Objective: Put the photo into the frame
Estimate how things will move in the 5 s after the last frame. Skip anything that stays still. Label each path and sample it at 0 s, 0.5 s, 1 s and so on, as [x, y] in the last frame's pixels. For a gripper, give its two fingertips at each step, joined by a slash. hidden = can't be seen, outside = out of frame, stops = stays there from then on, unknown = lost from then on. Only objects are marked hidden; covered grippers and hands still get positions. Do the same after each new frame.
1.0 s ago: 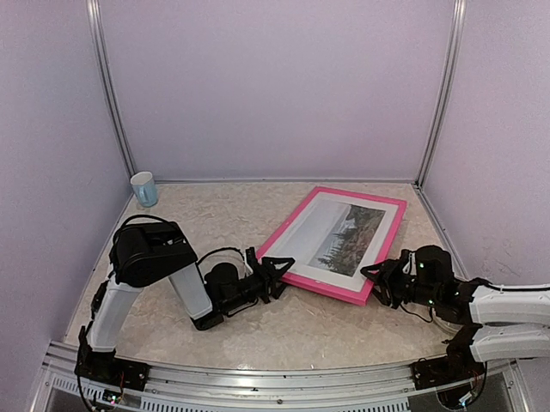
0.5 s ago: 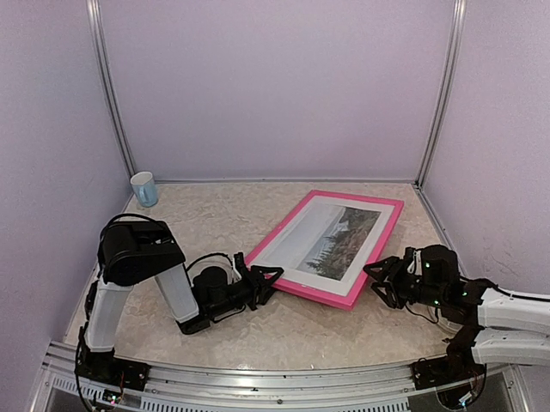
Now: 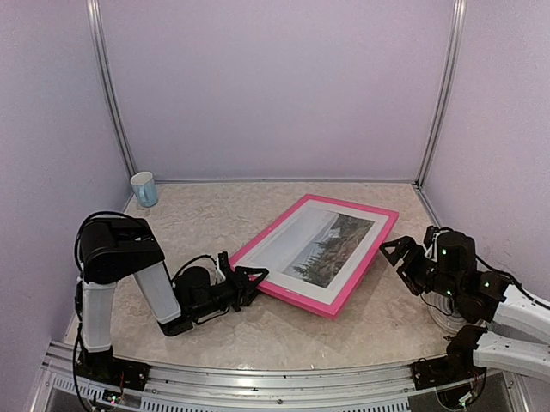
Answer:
pink picture frame with landscape photo: [316, 245] [303, 253] [297, 255] [294, 255] [291, 255] [288, 253] stops
robot's left gripper: [265, 281]/[267, 271] [246, 279]/[250, 271] [232, 282]/[238, 273] [229, 280]/[237, 267] [222, 265]/[236, 249] [218, 240]/[238, 226] [214, 230]/[238, 217] [204, 231]/[230, 218] [180, 196]/[209, 184] [107, 215]/[135, 206] [102, 223]/[129, 214]
robot's right gripper: [381, 247]/[398, 270] [379, 195]/[404, 209] [344, 211]/[365, 215] [337, 227]/[354, 230] [344, 240]/[362, 242] [345, 255]/[364, 259] [341, 257]/[361, 262] [346, 255]/[369, 259] [368, 215]/[396, 211] [397, 207]/[423, 202] [411, 210]/[440, 205]

